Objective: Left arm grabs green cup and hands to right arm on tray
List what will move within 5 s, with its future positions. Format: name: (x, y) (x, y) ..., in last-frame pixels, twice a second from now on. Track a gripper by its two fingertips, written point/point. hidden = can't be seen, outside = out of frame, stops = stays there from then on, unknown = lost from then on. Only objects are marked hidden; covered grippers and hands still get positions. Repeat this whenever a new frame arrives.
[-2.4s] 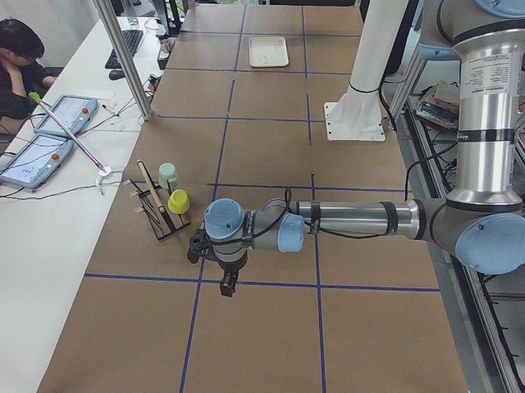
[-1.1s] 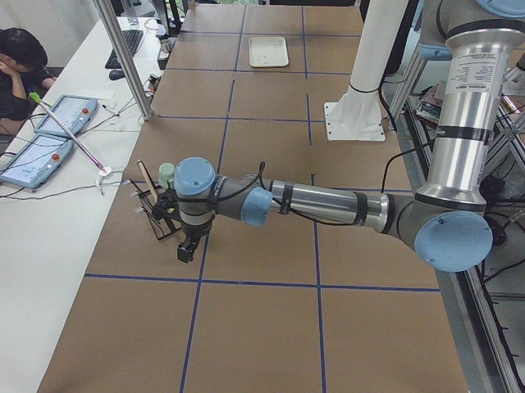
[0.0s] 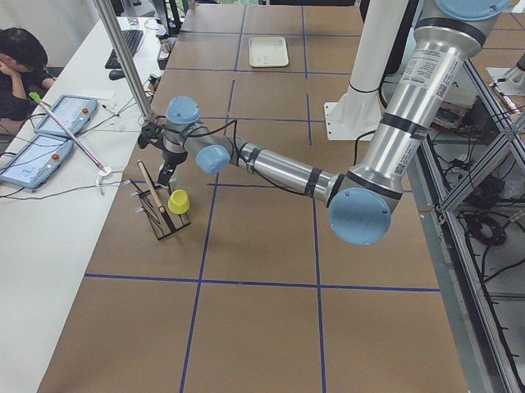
pale green cup: (168, 175) (168, 175) (168, 175) (168, 176) (168, 176) (164, 170) (172, 154) (180, 139) (196, 129) hidden hidden
robot's left gripper: (165, 184)/(176, 165) (170, 173)/(179, 156) (167, 178)/(175, 162) (164, 181)/(172, 165) (162, 180)/(169, 166) (159, 171)/(165, 159) (161, 149)/(166, 136) (176, 142)/(180, 128) (195, 135)/(196, 120) (217, 118)/(215, 103) (240, 97)/(236, 82)
robot's right gripper: (263, 6)/outside (263, 7)/outside (263, 7)/outside (263, 7)/outside (263, 6)/outside (263, 6)/outside (263, 7)/(261, 0) (262, 8)/(260, 2) (255, 18)/(255, 14) (253, 27)/(253, 27) (250, 31)/(250, 38)

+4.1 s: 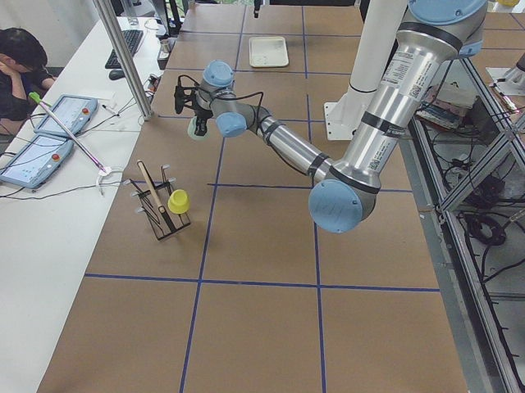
pale green cup: (198, 128) hidden hidden hidden hidden (277, 52) stops
robot's left gripper: (197, 133)/(197, 118) (219, 116)/(217, 101) (242, 96)/(238, 80) (261, 83)/(257, 68) (268, 73)/(264, 58) (275, 64)/(271, 50) stops
robot's right gripper: (255, 19)/(254, 16) (252, 28)/(252, 28) (250, 30)/(251, 38) (257, 30)/(257, 44) (267, 34)/(267, 52) (271, 33)/(271, 53) (272, 31)/(272, 52) (274, 32)/(274, 52) (275, 34)/(275, 54) (274, 37)/(274, 56) (273, 41)/(274, 53)

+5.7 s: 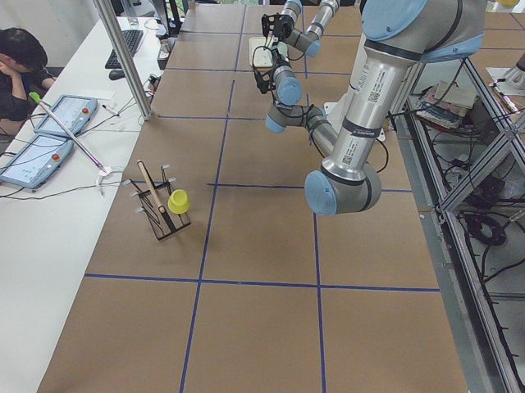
pale green cup: (279, 52) (278, 52) (269, 55) (253, 60) (250, 53) (253, 38) (256, 25) (258, 26) (259, 27) (261, 32) (263, 38)
robot's left gripper: (278, 65)/(274, 51) (275, 70)/(269, 50) (253, 82)/(246, 61) (231, 112)/(226, 92) (215, 144)/(215, 124) (213, 180)/(222, 163) (234, 239)/(242, 215) (270, 281)/(274, 251) (279, 294)/(281, 263) (277, 293)/(279, 262) (275, 291)/(278, 260)
robot's right gripper: (273, 46)/(273, 50) (273, 47)/(273, 49) (269, 52)/(269, 53) (250, 61)/(250, 61) (245, 60)/(245, 59) (251, 41)/(251, 40) (257, 31)/(257, 30) (261, 28)/(261, 28) (260, 32)/(260, 32) (263, 43)/(263, 43) (265, 48)/(264, 45)

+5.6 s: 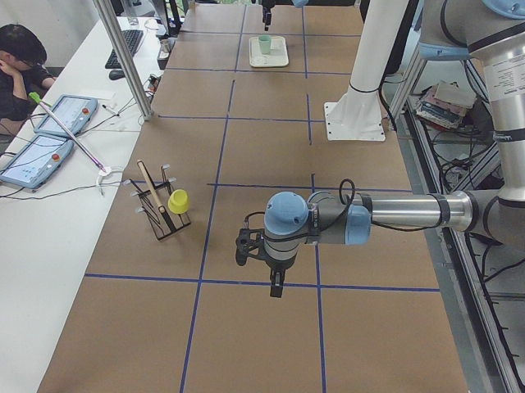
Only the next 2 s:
robot's right gripper: (265, 31)/(263, 24) (271, 8)/(268, 1) (276, 8)/(273, 2) stops

